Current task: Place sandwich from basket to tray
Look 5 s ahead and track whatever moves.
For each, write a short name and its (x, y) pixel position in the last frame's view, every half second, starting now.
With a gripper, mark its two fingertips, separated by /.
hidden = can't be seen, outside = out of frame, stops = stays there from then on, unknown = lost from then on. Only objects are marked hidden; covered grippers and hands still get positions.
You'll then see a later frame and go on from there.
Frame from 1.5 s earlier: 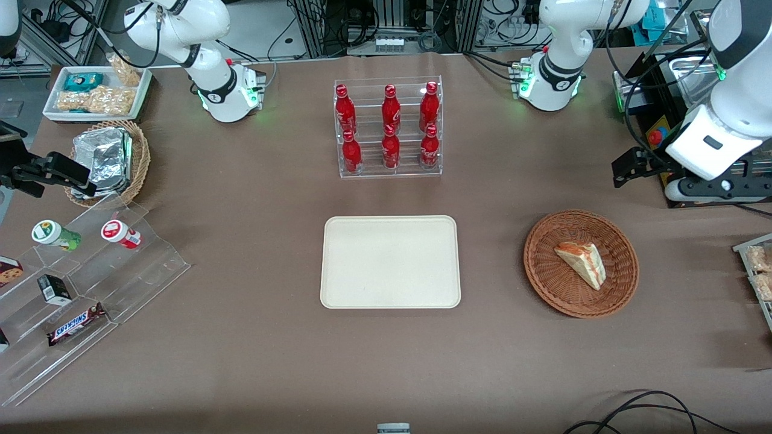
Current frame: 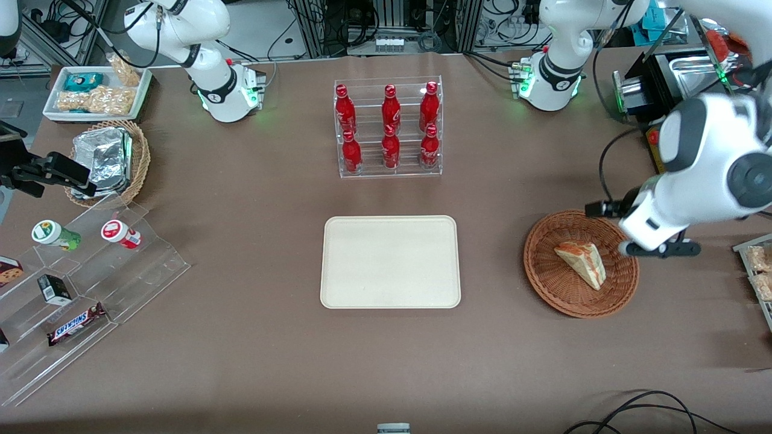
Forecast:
wrapped triangular sandwich: (583, 263) (583, 263) (583, 263) (583, 263) (577, 261) (528, 262) (444, 267) (393, 265) stops
gripper: (591, 214)/(632, 213) (576, 247)/(609, 235) (575, 263)/(595, 237) (578, 260)/(593, 243) (591, 255)/(595, 250) (528, 250)/(532, 247) (423, 249)/(428, 247) (392, 250)/(396, 249) (381, 250)/(399, 248) (391, 230)/(429, 221) (481, 247)/(518, 229)

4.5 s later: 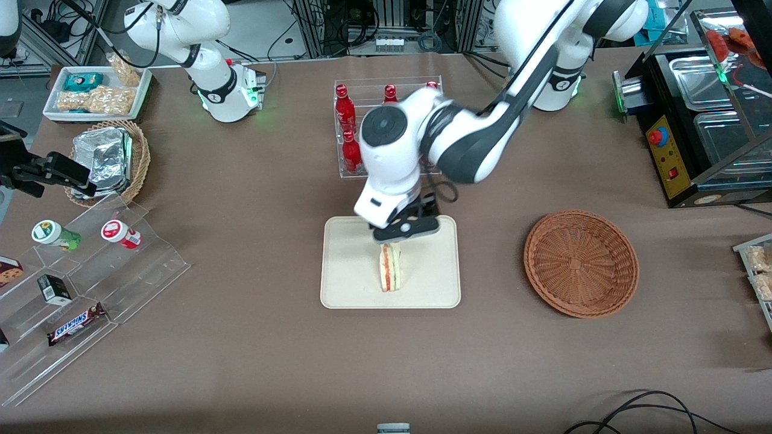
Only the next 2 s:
gripper: (389, 231)/(427, 223) (477, 246)/(514, 228) (564, 222)/(605, 210) (600, 180)/(645, 170) (630, 180)/(678, 175)

